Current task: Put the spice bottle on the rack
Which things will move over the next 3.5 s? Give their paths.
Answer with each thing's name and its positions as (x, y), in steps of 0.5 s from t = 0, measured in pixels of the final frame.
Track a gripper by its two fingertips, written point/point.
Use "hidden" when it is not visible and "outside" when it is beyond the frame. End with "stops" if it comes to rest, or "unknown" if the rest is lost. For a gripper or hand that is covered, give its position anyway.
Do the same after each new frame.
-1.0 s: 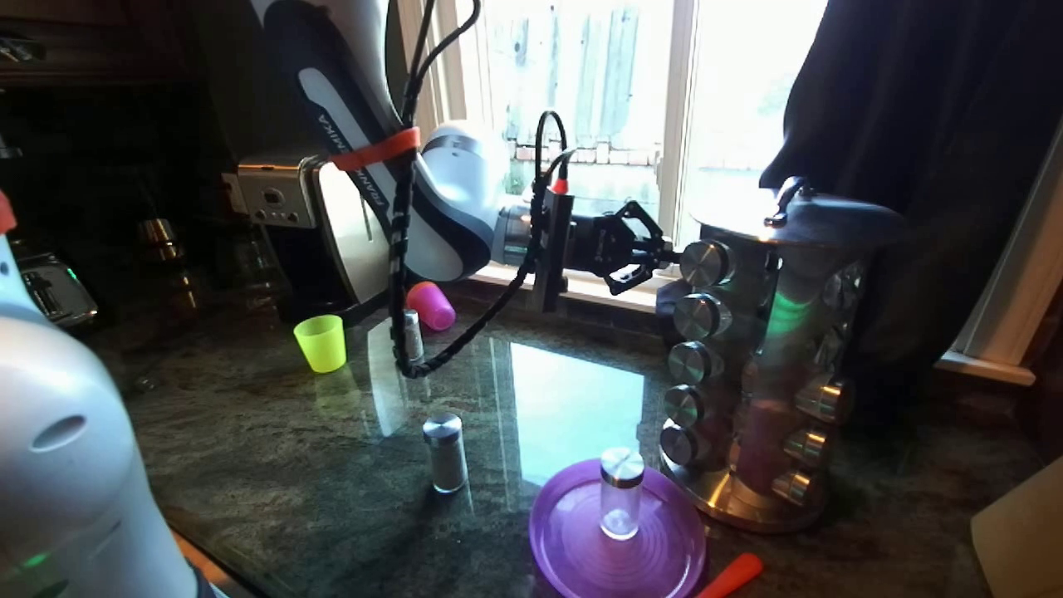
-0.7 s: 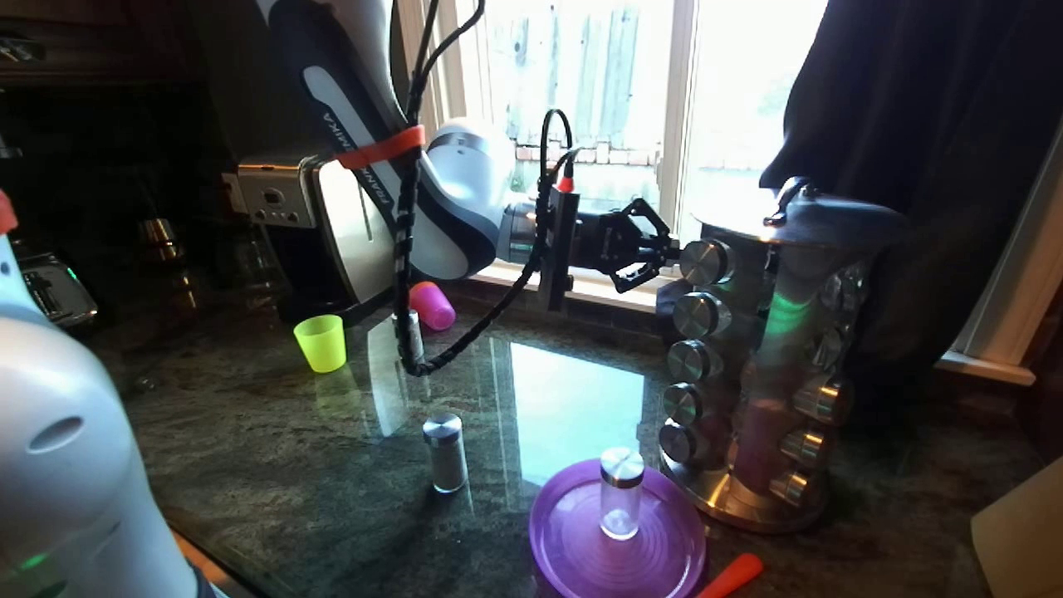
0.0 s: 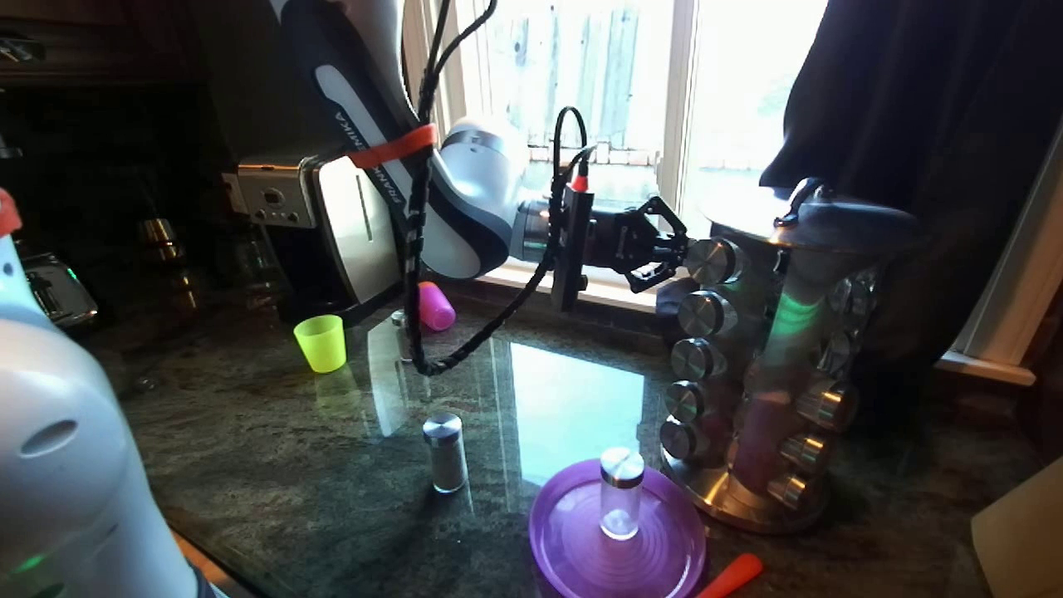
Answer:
gripper: (711, 252)/(711, 253) (723, 251)/(723, 252) (727, 251)/(727, 251) (711, 255)/(711, 255) (696, 278)/(696, 278) (662, 280)/(661, 281) (611, 272)/(601, 283) (597, 228)/(545, 253)

